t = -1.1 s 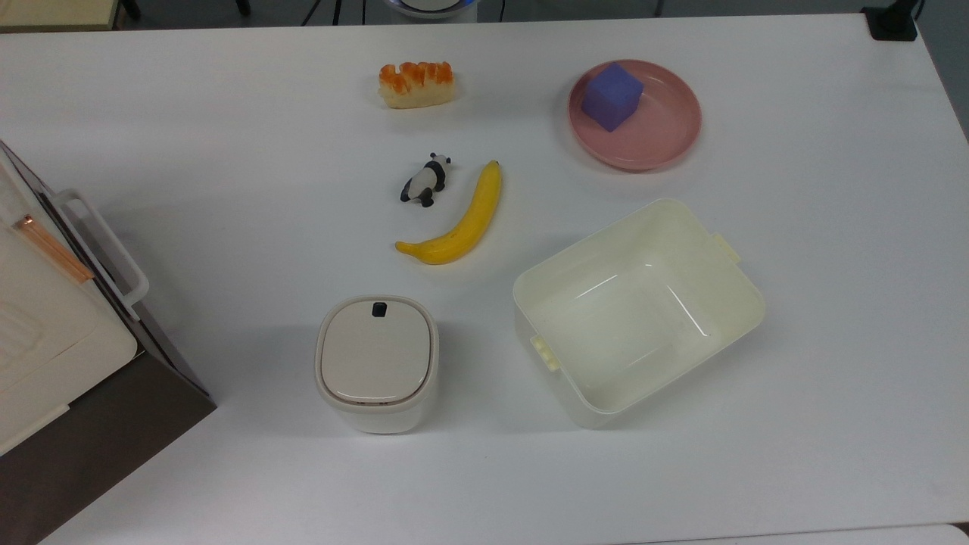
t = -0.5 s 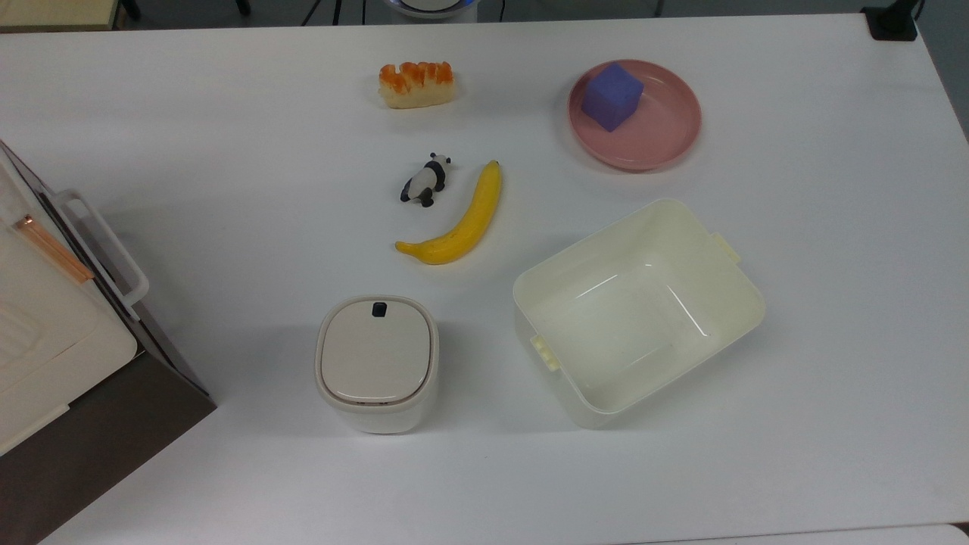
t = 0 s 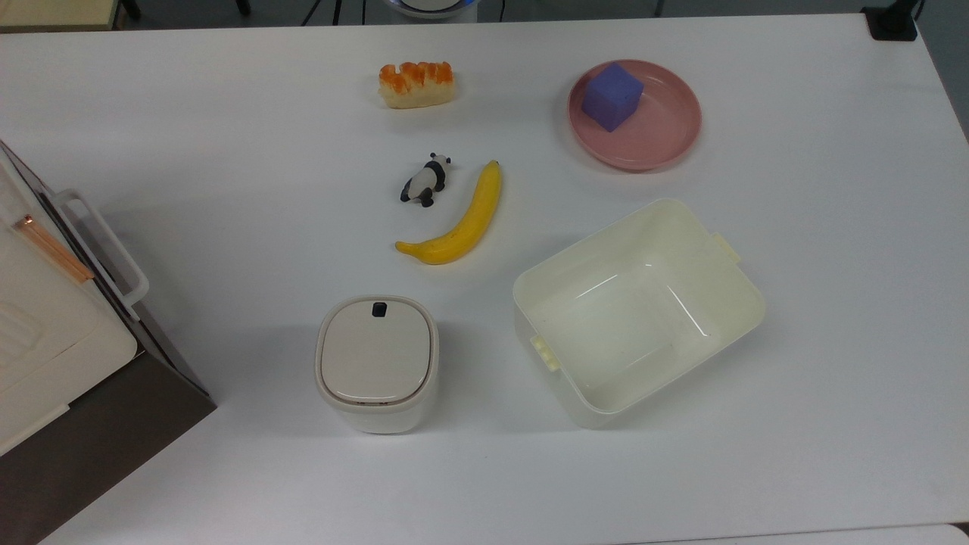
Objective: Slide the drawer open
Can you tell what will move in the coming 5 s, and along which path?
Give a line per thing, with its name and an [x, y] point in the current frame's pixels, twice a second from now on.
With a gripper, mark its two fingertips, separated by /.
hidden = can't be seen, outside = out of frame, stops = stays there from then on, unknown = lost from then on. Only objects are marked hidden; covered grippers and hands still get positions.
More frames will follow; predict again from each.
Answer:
wooden drawer with white handle: [44, 289] [44, 289] [44, 289] [44, 289] [44, 289] [44, 289] [44, 289] [44, 289] [46, 288] [57, 281] [88, 262]
gripper: outside [300, 63]/[380, 39] [212, 134]/[293, 114] [122, 199]/[202, 186] [106, 234]/[181, 221] [90, 237]/[165, 226] [94, 239]/[141, 232] [104, 249]/[118, 247] [105, 249]/[117, 247] [118, 242]/[130, 239] [153, 223]/[164, 220]

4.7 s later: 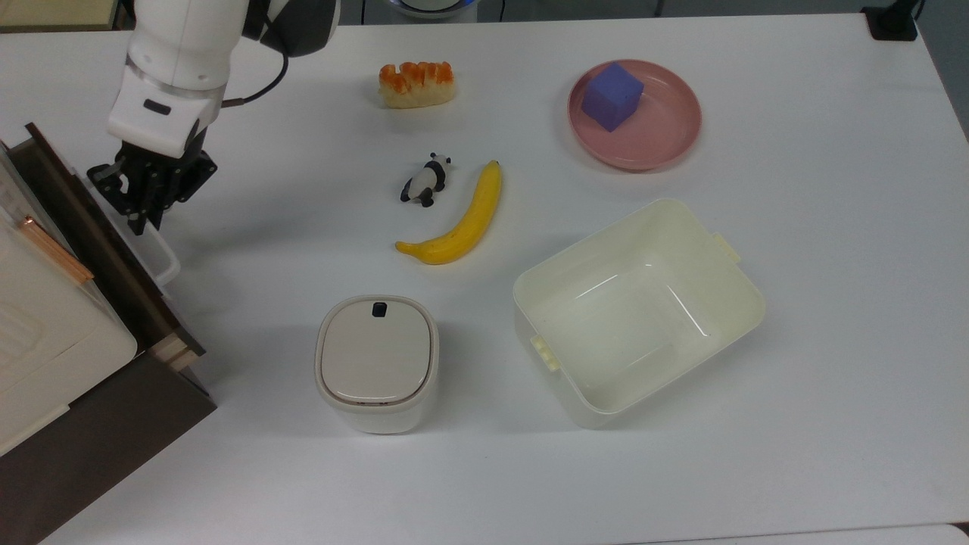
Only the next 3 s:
wooden drawer with white handle: [74, 271] [99, 255] [114, 247] stops
gripper: [135, 233]/[147, 230] [164, 216]/[176, 214] [180, 208]/[190, 206] [184, 212]/[231, 201] [241, 189]/[315, 178] [292, 106]/[375, 107] [308, 59]/[392, 69]

